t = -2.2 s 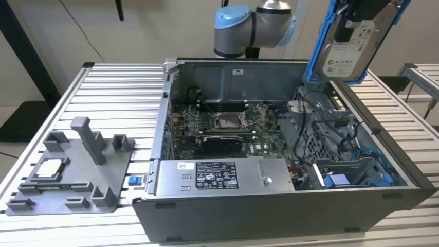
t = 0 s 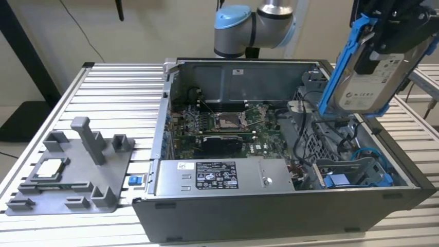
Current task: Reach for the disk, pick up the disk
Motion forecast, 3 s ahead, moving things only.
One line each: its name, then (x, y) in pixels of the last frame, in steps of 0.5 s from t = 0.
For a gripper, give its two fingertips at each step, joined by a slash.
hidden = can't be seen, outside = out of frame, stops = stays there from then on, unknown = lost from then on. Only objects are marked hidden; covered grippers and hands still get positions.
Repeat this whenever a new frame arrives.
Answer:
hard drive in blue caddy: (377, 68) (382, 77) (386, 87) (389, 99) (389, 108) (387, 115) (385, 122)
gripper: (360, 69)/(360, 69) (367, 79)/(367, 79) (371, 90)/(371, 90) (376, 101)/(376, 101) (379, 114)/(379, 114) (376, 121)/(376, 121) (373, 125)/(373, 125)

